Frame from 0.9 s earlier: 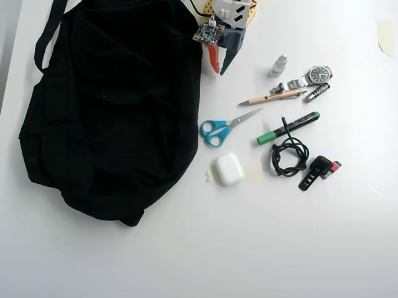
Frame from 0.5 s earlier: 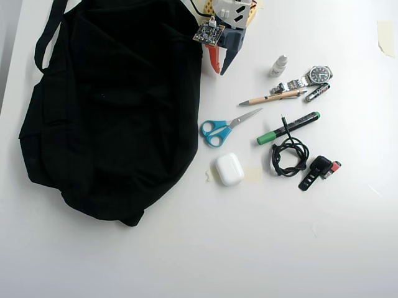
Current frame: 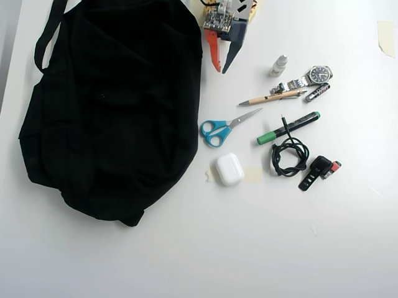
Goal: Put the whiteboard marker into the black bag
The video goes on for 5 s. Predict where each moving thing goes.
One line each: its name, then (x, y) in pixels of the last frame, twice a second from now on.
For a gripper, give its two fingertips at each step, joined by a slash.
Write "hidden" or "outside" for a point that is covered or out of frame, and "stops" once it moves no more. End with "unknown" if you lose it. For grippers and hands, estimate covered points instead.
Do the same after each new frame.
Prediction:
green-capped whiteboard marker: (289, 128) (289, 128) (289, 128) (289, 128) (289, 128) (289, 128) (289, 128) (289, 128) (289, 128) (284, 135) (220, 117)
coiled black cable: (290, 154) (290, 154) (290, 154) (290, 154) (290, 154) (290, 154) (290, 154) (290, 154) (290, 154) (318, 216) (330, 240)
black and red bike light: (320, 171) (320, 171) (320, 171) (320, 171) (320, 171) (320, 171) (320, 171) (320, 171) (320, 171) (333, 173) (339, 174)
gripper: (221, 74)/(221, 73) (211, 60)/(210, 60) (239, 77)/(235, 75) (284, 96)/(277, 93) (301, 108)/(293, 106) (307, 116)/(299, 113) (311, 123)/(297, 119) (306, 128)/(288, 122) (307, 134)/(294, 130) (308, 131)/(303, 130) (253, 125)/(248, 124)

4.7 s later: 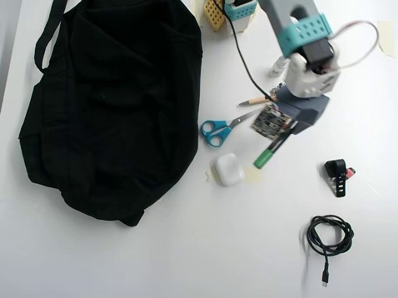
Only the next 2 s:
green-capped whiteboard marker: (282, 138) (179, 103) (120, 82) (127, 83) (133, 84)
gripper: (296, 134)/(291, 132) (210, 121)/(206, 119) (117, 73)/(114, 61) (219, 64)/(218, 64) (218, 74)/(218, 74)

